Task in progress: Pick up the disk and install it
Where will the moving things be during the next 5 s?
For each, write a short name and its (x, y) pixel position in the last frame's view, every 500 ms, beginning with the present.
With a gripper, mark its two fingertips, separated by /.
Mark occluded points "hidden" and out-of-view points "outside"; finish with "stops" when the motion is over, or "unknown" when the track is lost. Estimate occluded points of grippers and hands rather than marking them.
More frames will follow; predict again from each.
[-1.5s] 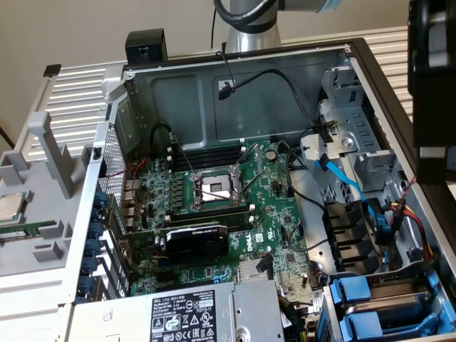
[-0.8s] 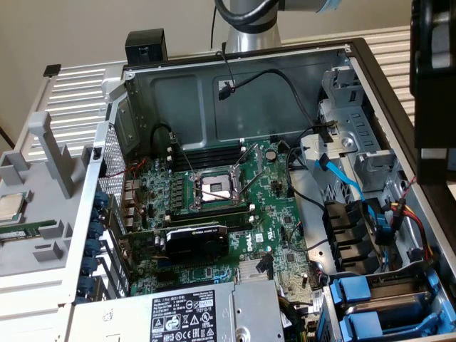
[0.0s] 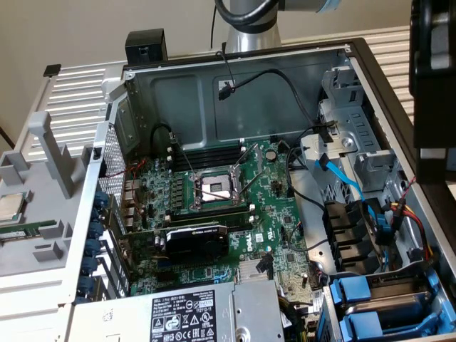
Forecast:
black two-finger gripper: (424, 144)/(431, 182) (426, 147)/(433, 186) (427, 151)/(435, 190) (429, 154)/(436, 195) (431, 159)/(438, 202) (429, 157)/(437, 202) (426, 154)/(437, 200) (423, 151)/(439, 198) (421, 148)/(440, 196) (421, 145)/(441, 193) (419, 143)/(441, 190)

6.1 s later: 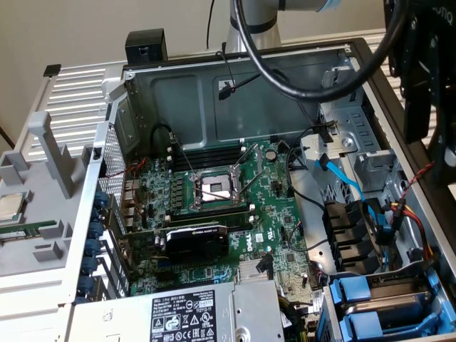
black two-finger gripper: (415, 140)/(442, 185) (399, 144)/(427, 189) (391, 146)/(420, 190) (394, 143)/(425, 187) (395, 143)/(425, 189) (396, 144)/(426, 191) (397, 146)/(427, 195) (401, 155)/(432, 207) (403, 162)/(435, 216) (405, 167)/(436, 223) (406, 176)/(435, 228)

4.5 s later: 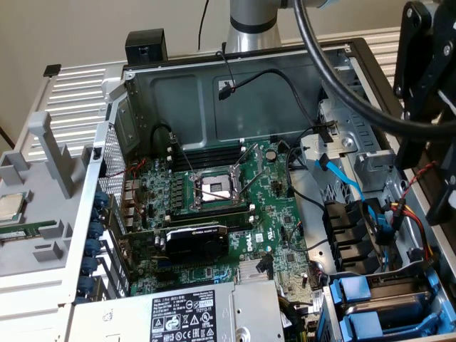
black two-finger gripper: (405, 167)/(436, 223) (406, 176)/(435, 228) (408, 184)/(435, 232) (410, 192)/(434, 237) (409, 200)/(432, 242) (407, 205)/(429, 247) (408, 208)/(431, 248) (414, 209)/(439, 246) (417, 209)/(443, 244) (417, 203)/(443, 241) (420, 204)/(445, 246)

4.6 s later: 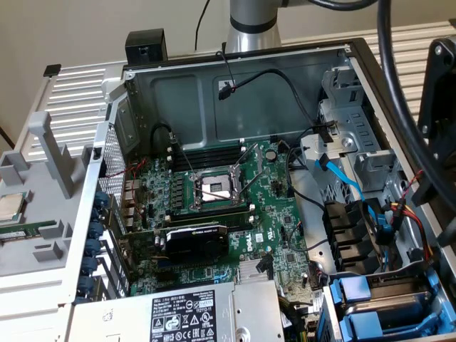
black two-finger gripper: (418, 202)/(442, 241) (420, 205)/(445, 247) (424, 213)/(447, 259) (423, 225)/(442, 273) (422, 234)/(439, 282) (420, 241)/(437, 286) (418, 243)/(435, 289) (415, 248)/(434, 292) (412, 249)/(432, 292) (409, 247)/(430, 290) (409, 247)/(430, 290)

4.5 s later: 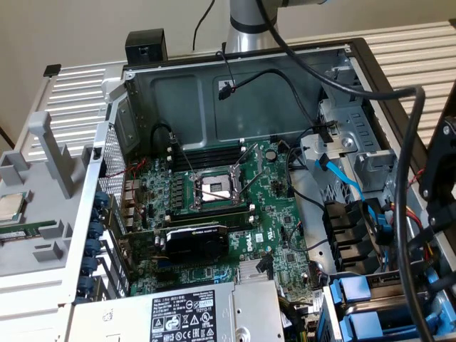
black two-finger gripper: (409, 247)/(430, 290) (409, 247)/(430, 290) (408, 247)/(429, 290) (408, 247)/(428, 289) (407, 247)/(427, 290) (407, 248)/(427, 291) (409, 252)/(430, 293) (409, 255)/(431, 295) (408, 257)/(430, 298) (408, 260)/(429, 300) (407, 262)/(428, 302)

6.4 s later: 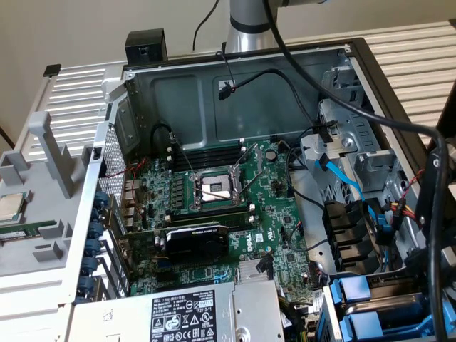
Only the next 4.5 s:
black two-finger gripper: (407, 262)/(429, 302) (406, 262)/(428, 302) (405, 262)/(427, 302) (404, 263)/(426, 302) (403, 263)/(426, 302) (402, 263)/(424, 301) (400, 263)/(423, 301) (400, 263)/(423, 301) (401, 266)/(421, 298) (403, 269)/(419, 295)

